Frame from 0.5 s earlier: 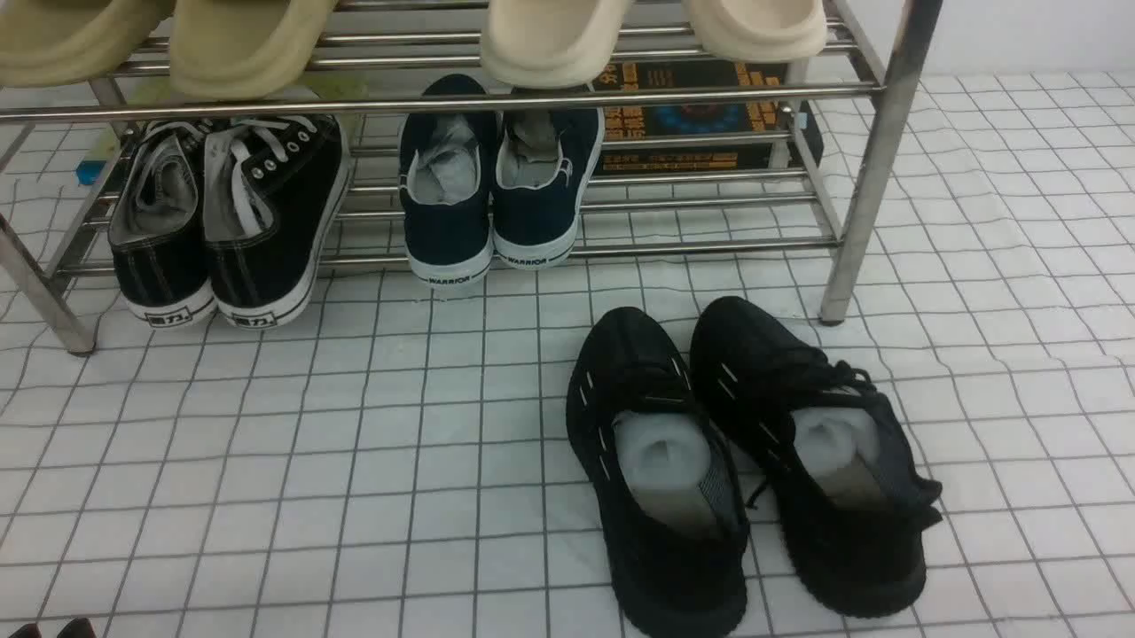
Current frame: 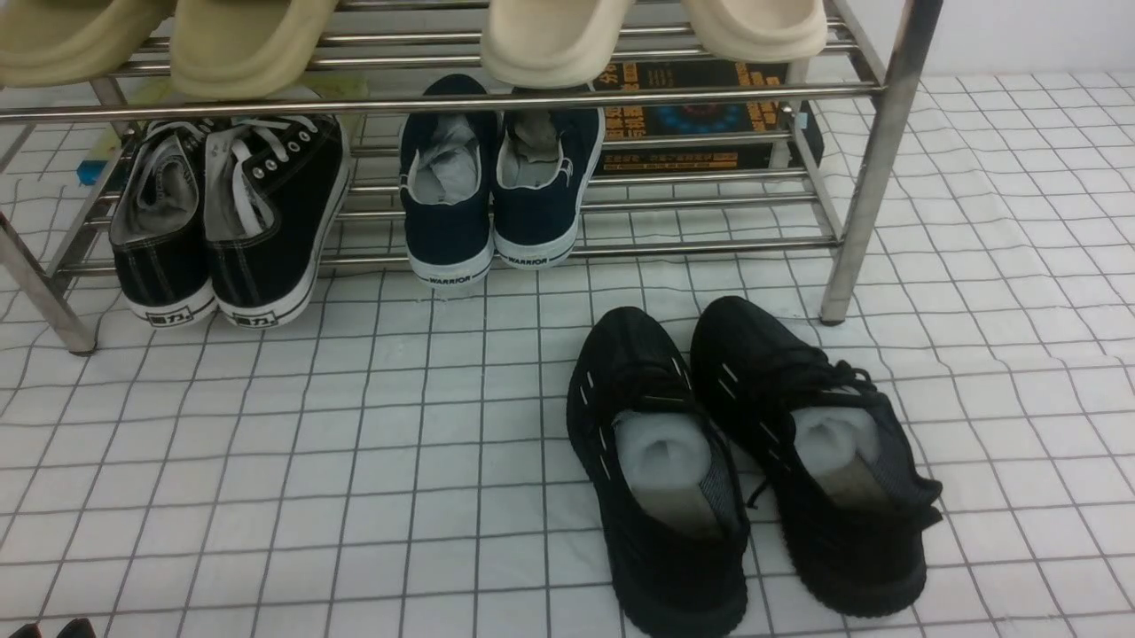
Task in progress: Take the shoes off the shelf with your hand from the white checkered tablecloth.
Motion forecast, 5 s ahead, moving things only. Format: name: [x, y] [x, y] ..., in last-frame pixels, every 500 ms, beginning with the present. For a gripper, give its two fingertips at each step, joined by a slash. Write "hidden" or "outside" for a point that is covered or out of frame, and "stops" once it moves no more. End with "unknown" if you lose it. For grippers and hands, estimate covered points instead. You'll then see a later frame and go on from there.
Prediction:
black canvas sneaker with white laces: [170, 213] [170, 213] [170, 213] [170, 213] [170, 213] [170, 213] [170, 213] [170, 213] [153, 222] [92, 305] [93, 444]
robot's left gripper: outside outside [101, 600]/[105, 572] outside [47, 321]/[48, 321] [128, 276]/[130, 276] [31, 226]/[46, 219] [67, 245]/[134, 206] [133, 296]/[136, 295] outside outside

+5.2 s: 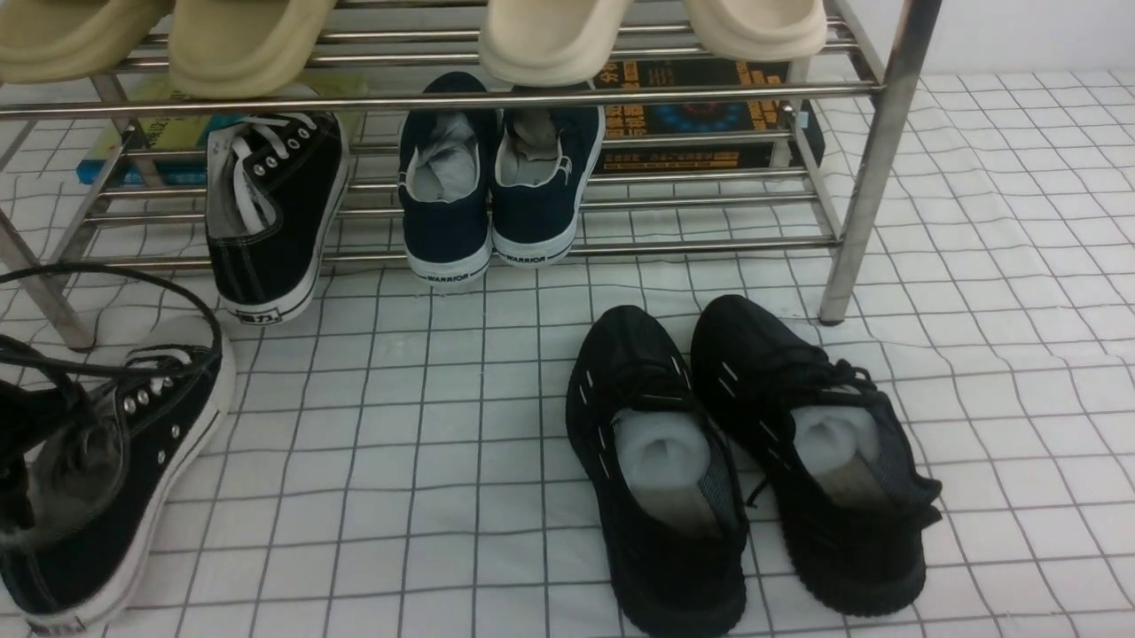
black canvas sneaker with white laces: [277, 209] [277, 209] [279, 237] [284, 307] [289, 376] [286, 422] [279, 452] [273, 477] stops
robot's left gripper: outside/[22, 519] [80, 291]/[148, 247] [210, 253]/[252, 224] [204, 299]/[206, 298] [191, 451]/[194, 450] [194, 547]/[198, 545] [165, 531]/[192, 521] [26, 536]/[43, 533] [42, 520]/[42, 520] [62, 543]/[63, 543] [64, 627]/[67, 626]

